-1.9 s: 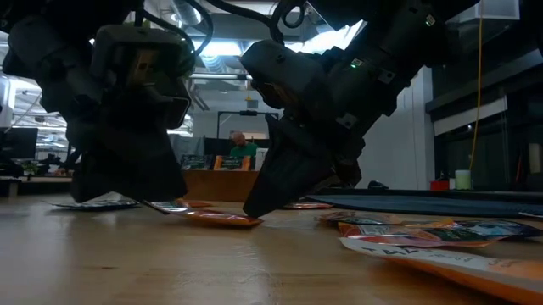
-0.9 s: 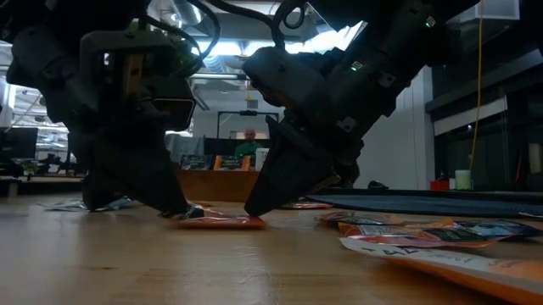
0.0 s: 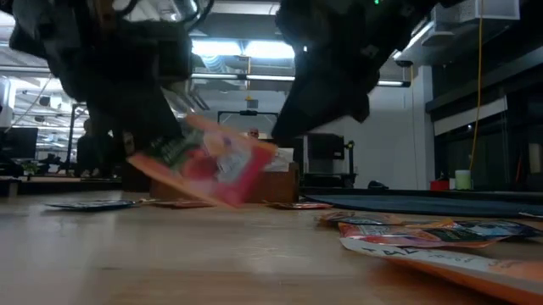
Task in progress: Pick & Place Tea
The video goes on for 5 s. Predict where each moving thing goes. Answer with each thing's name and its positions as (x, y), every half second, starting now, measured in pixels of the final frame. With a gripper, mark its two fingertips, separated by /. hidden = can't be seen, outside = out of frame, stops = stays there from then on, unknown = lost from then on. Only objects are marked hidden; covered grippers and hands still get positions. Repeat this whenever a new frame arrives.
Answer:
orange and pink tea packet: (202, 161) (193, 143) (191, 123) (215, 94) (217, 107) (222, 128) (227, 142) (227, 147) (226, 157) stops
robot's left gripper: (177, 136)/(177, 136) (167, 111)/(167, 111) (172, 108)/(172, 107) (202, 75)/(202, 75) (212, 93)/(212, 93) (219, 112)/(219, 112) (221, 119)/(221, 119) (221, 129)/(221, 129) (220, 139)/(220, 139) stops
robot's right gripper: (273, 131)/(276, 134) (253, 106)/(253, 106) (280, 96)/(280, 97) (294, 92)/(294, 95) (294, 93)/(294, 96) (296, 104)/(297, 107) (297, 109)/(297, 111) (298, 112)/(299, 115) stops

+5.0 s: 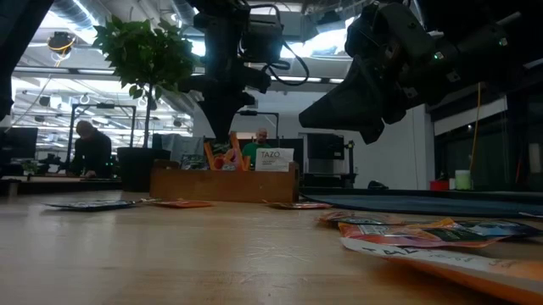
orange and pink tea packet: (226, 158) (225, 162) (224, 165) (224, 169) stops
robot's left gripper: (220, 141)/(220, 141) (219, 144)/(219, 144) (219, 150)/(219, 150) (222, 149)/(219, 149) (238, 113)/(234, 114) (222, 70)/(222, 70) (191, 63)/(190, 63) (167, 69)/(167, 69) (165, 87)/(164, 86) (181, 65)/(180, 65) (202, 93)/(202, 93)
robot's right gripper: (299, 114)/(299, 116) (299, 114)/(299, 116) (300, 116)/(300, 118) (300, 116)/(300, 118) (300, 116)/(300, 118) (299, 115)/(300, 117) (300, 117)/(300, 119) (295, 106)/(296, 109) (288, 99)/(289, 101) (413, 87)/(412, 89) (431, 80)/(430, 82)

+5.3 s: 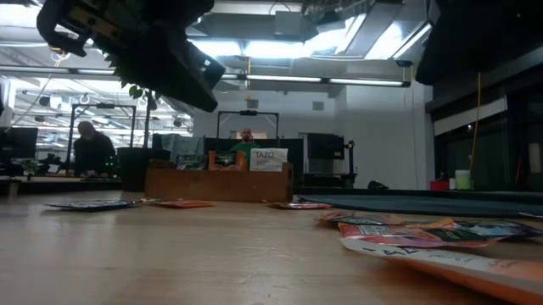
orange and pink tea packet: (414, 234) (414, 234) (414, 234) (414, 234) (414, 234) (412, 234) (398, 226) (382, 192) (377, 147) (333, 120) (301, 107)
white and orange Tazo packet: (458, 268) (458, 268) (458, 268) (458, 268) (458, 268) (461, 268) (472, 267) (468, 256) stops
orange and black tea packet: (360, 219) (360, 219) (360, 219) (360, 219) (360, 219) (358, 220) (349, 220) stops
robot's left gripper: (213, 106)/(213, 106) (201, 98)/(201, 98) (170, 109)/(169, 109) (167, 111)/(166, 111) (166, 112)/(165, 112) (165, 113)/(165, 113) (165, 115)/(164, 115) (180, 115)/(177, 115) (235, 51)/(224, 42) (256, 31)/(242, 9) (253, 48)/(244, 27)
robot's right gripper: (423, 69)/(422, 74) (470, 92)/(471, 99) (495, 97)/(512, 135) (452, 190)/(499, 230) (431, 209)/(488, 252) (435, 227)/(476, 255) (451, 242)/(452, 243) (443, 161)/(443, 161) (415, 113)/(415, 113) (367, 82)/(367, 82) (319, 68)/(319, 68)

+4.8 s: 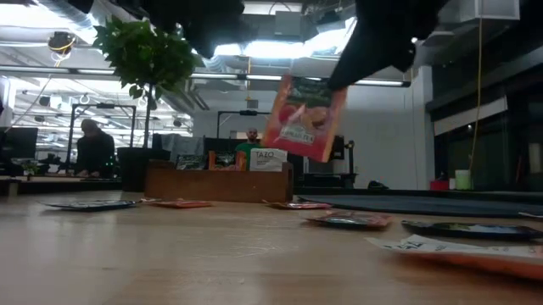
orange and pink tea packet: (305, 119) (295, 91) (295, 99) (298, 100) (301, 101) (317, 168) (321, 211) (320, 211) (319, 210) stops
robot's left gripper: (255, 34)/(243, 11) (258, 42)/(249, 20) (265, 62)/(255, 45) (264, 88)/(256, 73) (272, 85)/(266, 72) (279, 94)/(276, 87) (270, 97)/(268, 94) (250, 119)/(245, 116) (258, 113)/(254, 110) stops
robot's right gripper: (332, 80)/(332, 80) (308, 48)/(308, 48) (304, 54)/(304, 54) (303, 53)/(303, 53) (303, 53)/(303, 53) (301, 51)/(301, 51) (306, 55)/(307, 56) (327, 111)/(327, 112) (333, 174)/(333, 174) (335, 188)/(335, 188) (337, 206)/(337, 206)

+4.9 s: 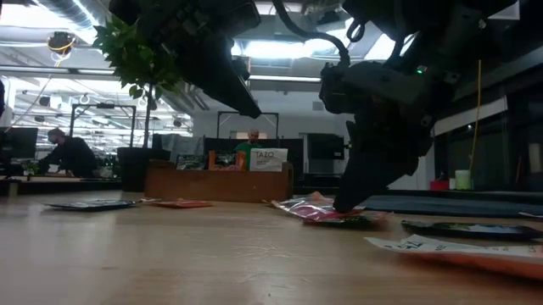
orange and pink tea packet: (317, 208) (317, 207) (317, 206) (317, 205) (317, 205) (317, 205) (317, 199) (317, 185) (285, 142) (231, 114) (214, 133)
orange and black tea packet: (348, 220) (348, 220) (348, 220) (348, 220) (348, 220) (348, 220) (351, 220) (359, 221) (363, 221) stops
robot's left gripper: (257, 114)/(253, 111) (261, 146)/(259, 144) (264, 179)/(263, 176) (278, 176)/(280, 164) (278, 196)/(281, 186) (286, 201)/(288, 191) (288, 197)/(288, 197) (285, 196)/(285, 196) (270, 119)/(270, 119) (200, 87)/(200, 87) (205, 117)/(205, 117)
robot's right gripper: (336, 204)/(336, 204) (337, 208)/(337, 208) (339, 209)/(339, 209) (339, 209)/(339, 209) (338, 209)/(338, 209) (338, 209)/(338, 209) (338, 209)/(338, 209) (332, 186)/(335, 190) (327, 75)/(330, 83) (339, 76)/(339, 76) (329, 82)/(329, 84)

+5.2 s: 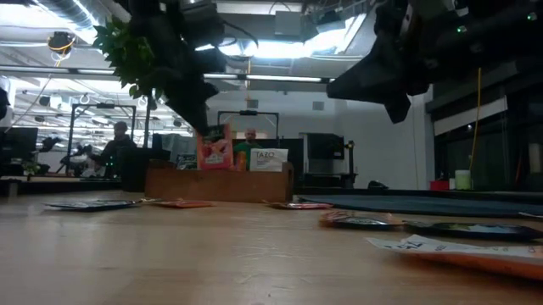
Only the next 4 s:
orange and pink tea packet: (215, 148) (222, 157) (222, 159) (223, 160) (221, 169) stops
robot's left gripper: (205, 132)/(205, 132) (213, 143)/(213, 143) (212, 144)/(212, 144) (214, 147)/(214, 147) (213, 154)/(213, 154) (216, 152)/(214, 153) (229, 136)/(224, 138) (217, 109)/(213, 111) (208, 58)/(208, 58)
robot's right gripper: (326, 85)/(326, 87) (327, 92)/(327, 94) (329, 97)/(329, 99) stops

